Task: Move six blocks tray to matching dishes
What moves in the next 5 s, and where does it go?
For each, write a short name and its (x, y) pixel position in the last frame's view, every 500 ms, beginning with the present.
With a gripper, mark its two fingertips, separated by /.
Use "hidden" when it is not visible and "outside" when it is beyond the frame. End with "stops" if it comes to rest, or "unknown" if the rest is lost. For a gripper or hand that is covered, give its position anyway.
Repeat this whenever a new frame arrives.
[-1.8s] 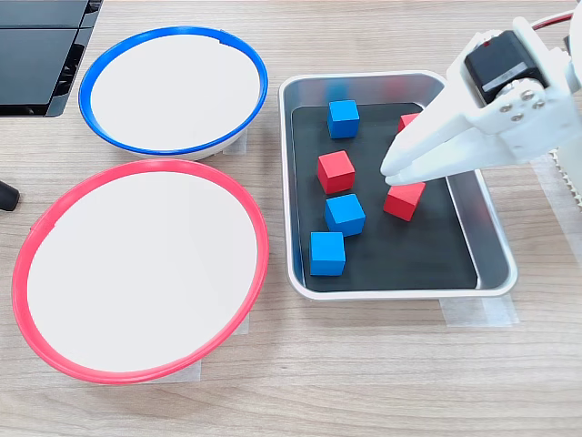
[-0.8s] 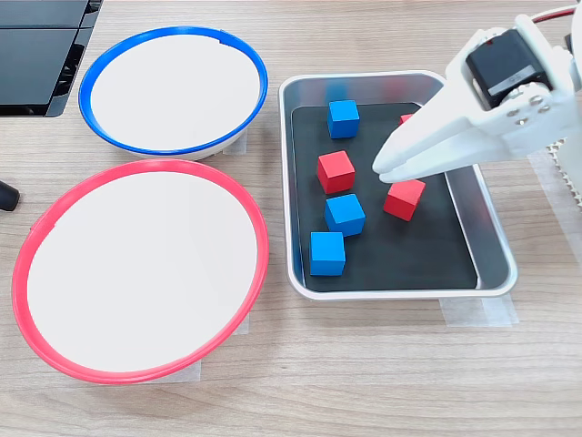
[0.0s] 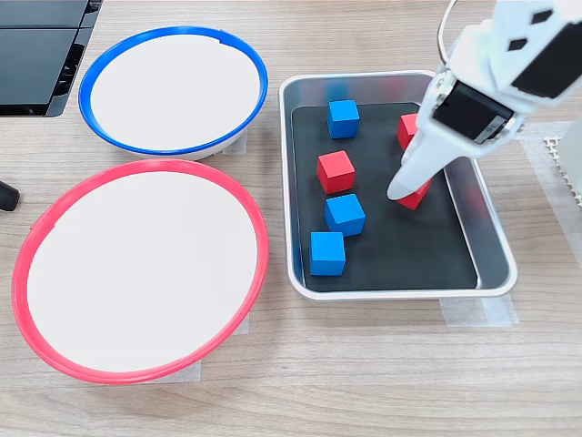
red block: (412, 188) (375, 199) (194, 232) (139, 289) (113, 301) stops
red block: (336, 172) (336, 172) (336, 172) (336, 172) (336, 172) (305, 162) (239, 206) (163, 290) stops
blue block: (345, 215) (345, 215) (345, 215) (345, 215) (345, 215) (345, 215) (345, 215) (345, 215) (345, 215) (346, 209) (298, 206)
gripper: (404, 169)/(394, 191) (404, 184)/(401, 194) (195, 222)/(179, 229) (252, 174)/(250, 175) (352, 156)/(312, 172) (347, 165)/(335, 170) (205, 232)/(183, 237) (292, 210)/(290, 211) (343, 173)/(345, 198) (336, 196)/(345, 229) (344, 181)/(346, 196)

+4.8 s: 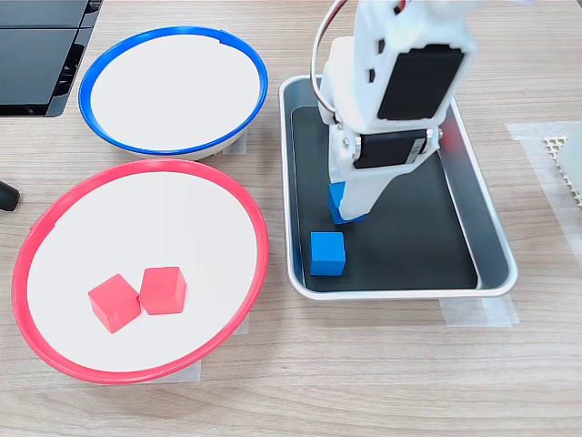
blue block: (347, 201) (225, 213) (212, 54) (152, 110) stops
blue block: (327, 253) (327, 253) (327, 253) (327, 253) (327, 253) (329, 241) (243, 99) (188, 110) (180, 121) stops
blue block: hidden (343, 119) (343, 119) (343, 119) hidden hidden (343, 119) (343, 119) (342, 120) (342, 120) (315, 115)
gripper: (338, 198)/(342, 210) (223, 200)/(215, 213) (214, 43)/(205, 52) (265, 97)/(265, 99) (325, 206)/(320, 243) (331, 241)/(330, 255) (259, 80)/(252, 90) (222, 71)/(217, 76) (345, 67)/(345, 76) (337, 100)/(337, 125) (337, 114)/(337, 124)

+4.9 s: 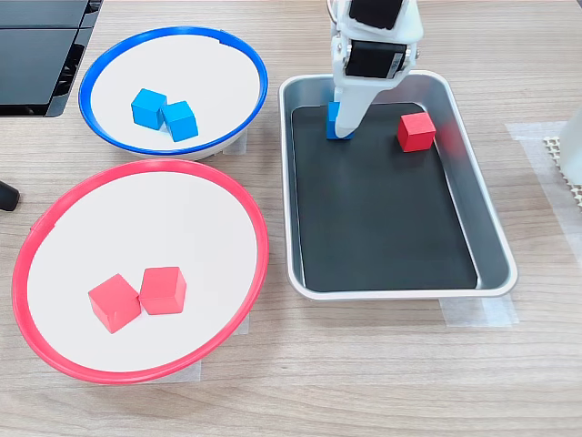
red block: (416, 132) (416, 132) (416, 132) (416, 132) (416, 132) (413, 129) (293, 165) (163, 227) (116, 257) (105, 264) (105, 264)
blue block: (341, 120) (212, 92) (208, 110) (206, 117) (206, 117) (206, 117) (206, 117) hidden hidden (206, 117) (206, 117)
gripper: (340, 118)/(340, 128) (211, 85)/(202, 92) (221, 84)/(198, 110) (384, 76)/(392, 99) (402, 117)/(411, 140) (410, 130)/(416, 146) (316, 136)/(312, 148) (172, 215)/(150, 227) (184, 120)/(183, 119) (382, 149)/(382, 149) (391, 147)/(391, 147)

